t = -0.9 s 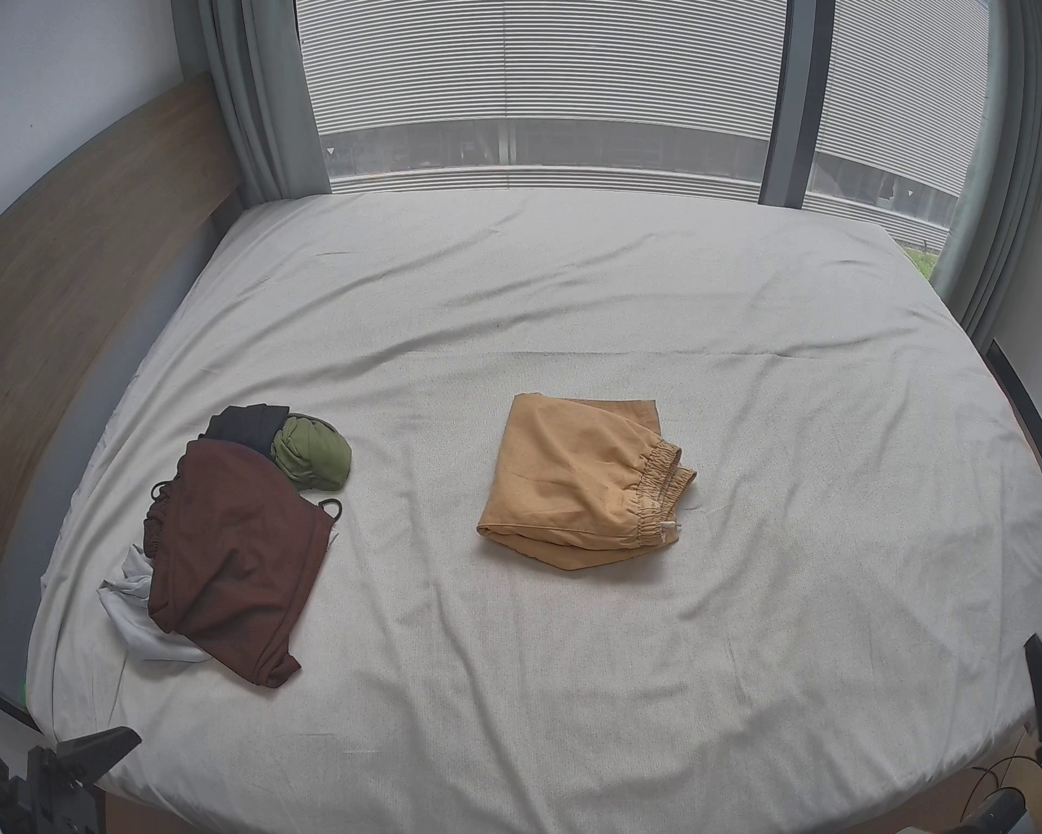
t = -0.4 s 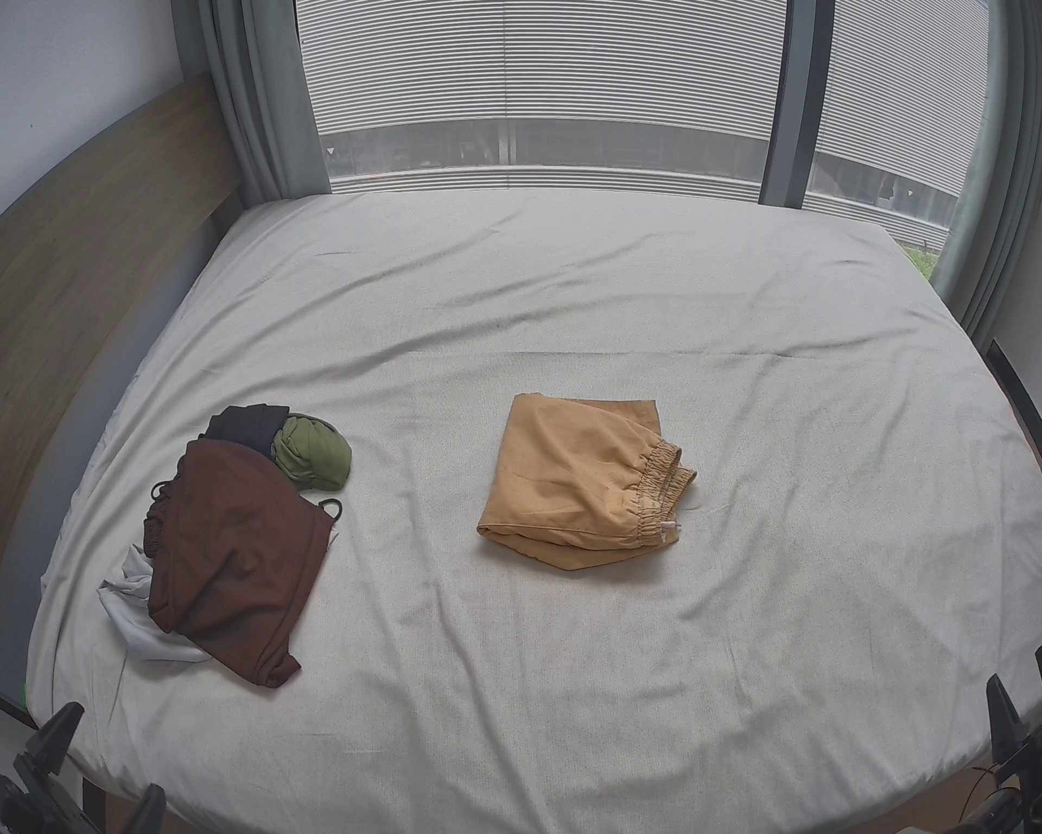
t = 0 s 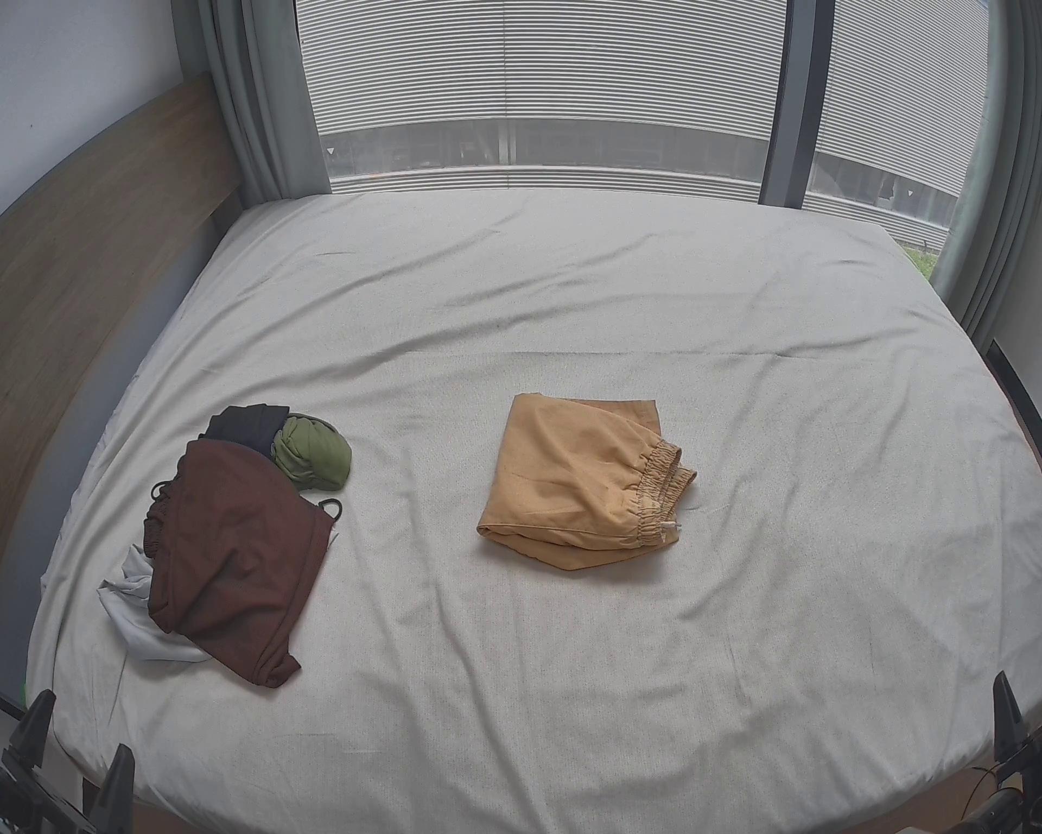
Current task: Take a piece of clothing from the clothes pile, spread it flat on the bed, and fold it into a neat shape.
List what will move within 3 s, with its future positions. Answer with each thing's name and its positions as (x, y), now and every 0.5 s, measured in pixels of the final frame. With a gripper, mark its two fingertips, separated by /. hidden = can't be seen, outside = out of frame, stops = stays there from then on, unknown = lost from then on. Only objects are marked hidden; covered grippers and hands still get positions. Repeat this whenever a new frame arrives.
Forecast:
robot's right gripper: (1004, 669)/outside (1011, 666)/outside (1003, 675)/outside (984, 694)/(1038, 657) (991, 687)/outside (984, 694)/(1038, 657) (984, 694)/(1038, 657)

